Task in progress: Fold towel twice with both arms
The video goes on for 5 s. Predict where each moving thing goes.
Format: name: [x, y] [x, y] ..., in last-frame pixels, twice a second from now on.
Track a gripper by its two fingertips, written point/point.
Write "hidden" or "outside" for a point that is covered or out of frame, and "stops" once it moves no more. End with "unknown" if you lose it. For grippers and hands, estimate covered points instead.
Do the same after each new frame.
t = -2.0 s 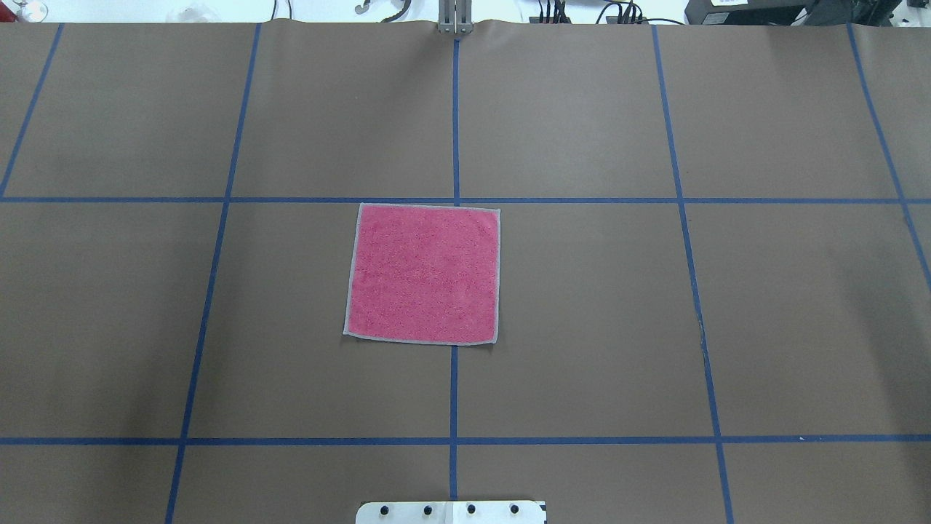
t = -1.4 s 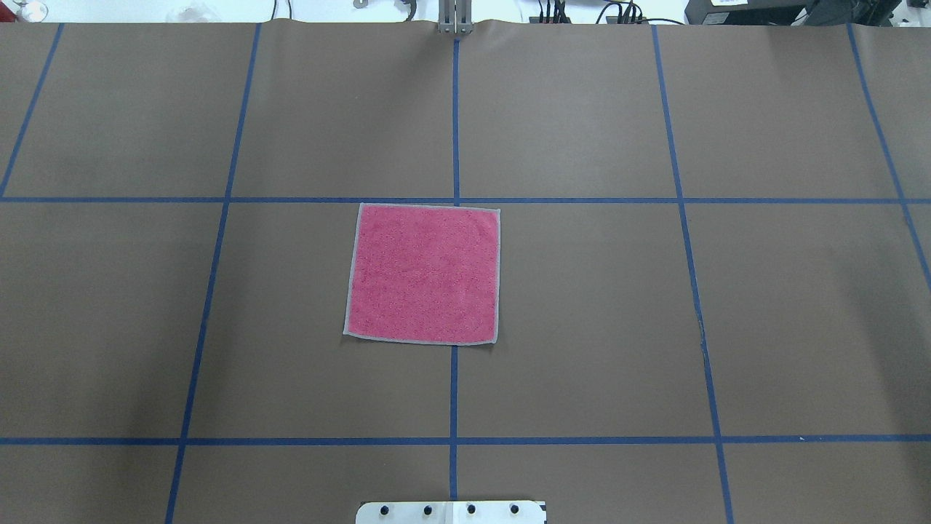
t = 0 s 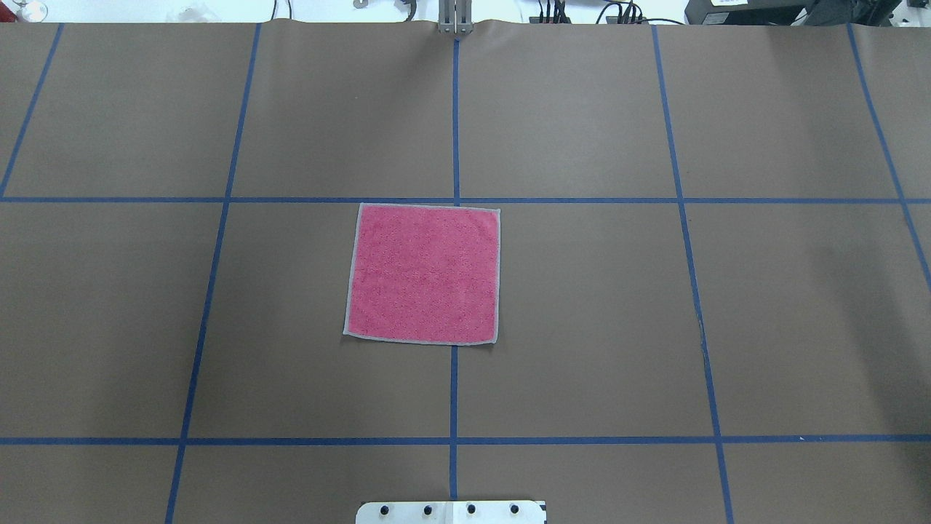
robot's left gripper: outside [72, 177]/[111, 181] [171, 226]/[213, 217] [263, 272]/[307, 257] [311, 314]/[354, 293] [330, 336]/[369, 314] [342, 335]/[375, 316] [351, 331]/[373, 318] [350, 329]/[367, 319] stops
robot's right gripper: outside outside [828, 214]/[870, 233] [716, 247]/[756, 273] [618, 265]/[655, 296] [537, 285]/[569, 319] [521, 286]/[554, 321] stops

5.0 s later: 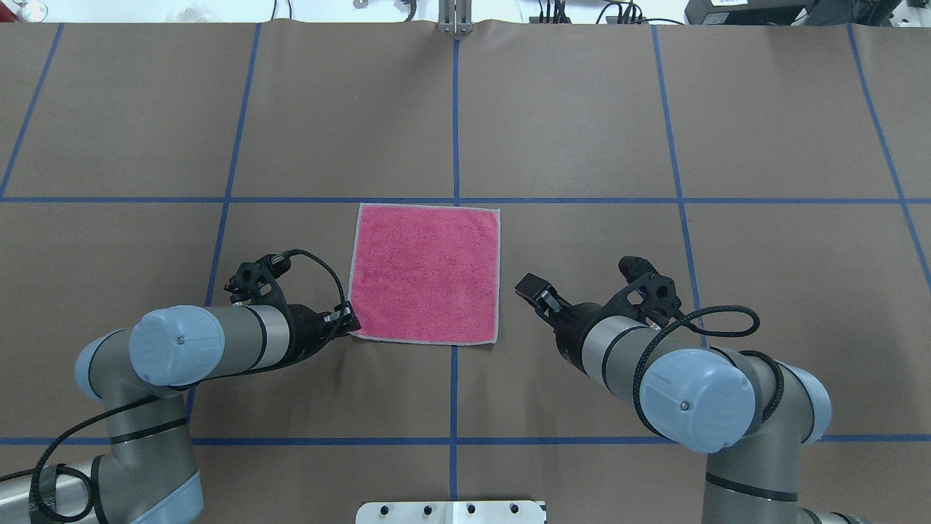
robot's right gripper: [522, 289]/[557, 325] [523, 291]/[555, 325] [507, 298]/[532, 327] [494, 308]/[519, 336] [486, 323]/[508, 347] [486, 329]/[502, 348] [488, 330]/[501, 345] stops

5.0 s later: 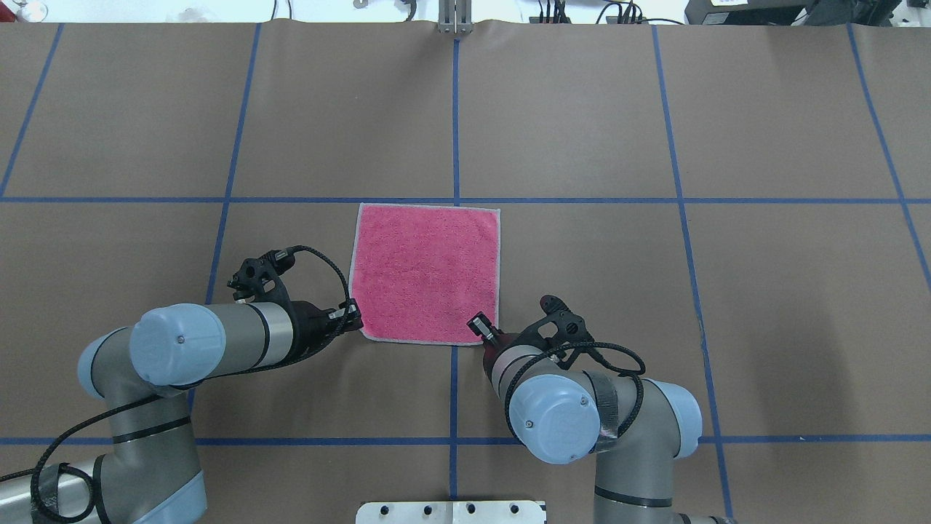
pink and grey towel: [425, 274] [425, 274] [426, 274] [433, 286] [444, 302] [448, 294] [448, 287] [448, 285] stops
robot's left gripper: [364, 322]/[364, 322] [364, 322]/[364, 322] [365, 323]/[366, 322] [373, 322]/[373, 321] [382, 332]/[382, 332] [387, 312]/[388, 312] [394, 283]/[395, 283] [388, 267]/[388, 267] [384, 266]/[384, 265] [386, 266]/[388, 265] [370, 264]/[402, 243]
robot's right gripper: [486, 329]/[497, 341] [488, 330]/[495, 339] [492, 327]/[492, 328] [498, 327]/[498, 328] [507, 338]/[507, 338] [515, 297]/[516, 297] [517, 270]/[517, 270] [522, 266]/[522, 266] [520, 264]/[520, 264] [522, 261]/[522, 261] [511, 227]/[534, 250]

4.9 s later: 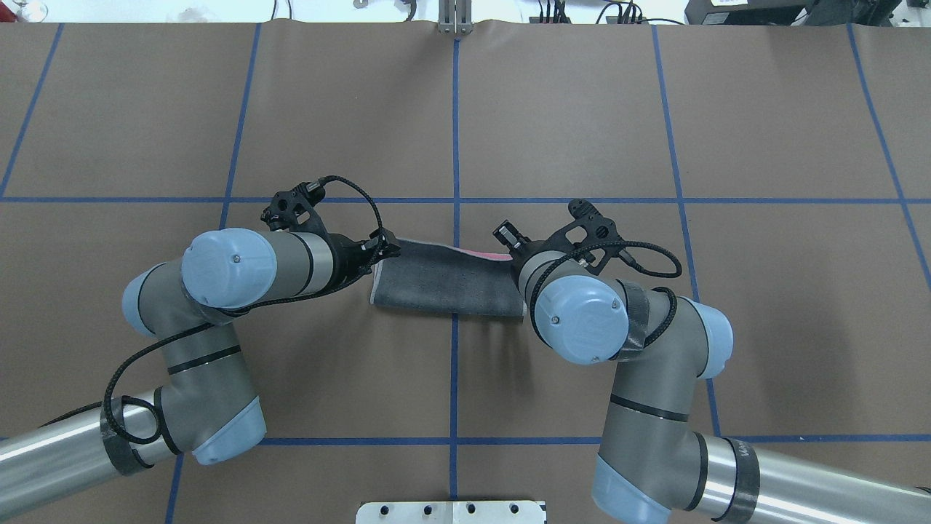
pink and grey towel: [449, 279] [451, 276] [451, 275] [451, 275] [451, 275] [451, 275] [451, 275] [451, 275] [451, 275] [451, 275] [431, 278]
robot's left gripper: [376, 266]/[399, 251] [360, 264]/[402, 238] [362, 279]/[405, 257] [367, 295]/[409, 271] [373, 302]/[409, 280] [376, 302]/[406, 284] [372, 302]/[396, 289] [370, 303]/[392, 290] [375, 302]/[394, 291] [380, 299]/[387, 295] [360, 289]/[360, 289]
robot's right gripper: [514, 238]/[528, 253] [509, 208]/[550, 245] [545, 187]/[593, 215] [614, 163]/[669, 176] [684, 140]/[742, 143] [722, 128]/[782, 128] [736, 121]/[796, 121] [739, 121]/[798, 120] [739, 122]/[799, 121] [741, 120]/[800, 119] [769, 121]/[829, 117]

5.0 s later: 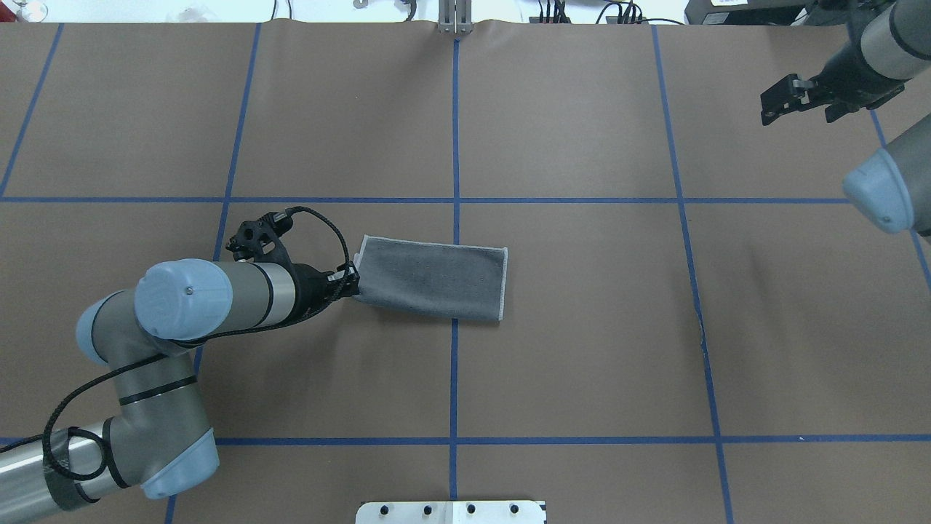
pink and grey towel: [431, 278] [406, 272] [393, 269] [381, 268] [375, 268] [385, 272] [394, 277] stops
robot's left gripper: [360, 289]/[360, 289] [333, 266]/[333, 265] [303, 248]/[304, 248] [293, 244]/[294, 244] [347, 254]/[347, 253] [396, 281]/[397, 281] [418, 283]/[418, 282] [422, 282]/[422, 282] [419, 283]/[440, 276] [398, 283]/[451, 271] [313, 253]/[373, 259]
robot's right gripper: [769, 121]/[829, 117] [896, 147]/outside outside outside outside outside outside outside outside outside outside

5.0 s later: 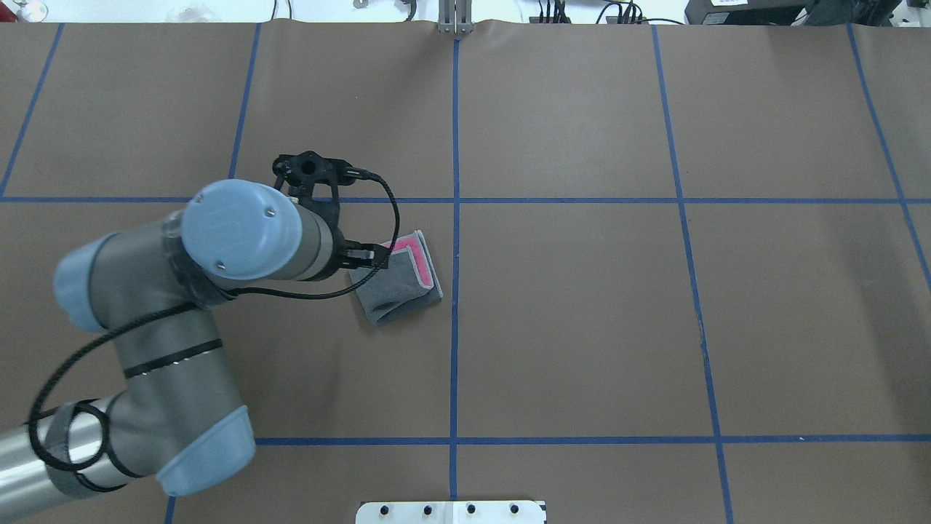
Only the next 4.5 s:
robot's left gripper: [313, 253]/[373, 259] [144, 202]/[206, 227] outside/[8, 204] outside outside outside stops

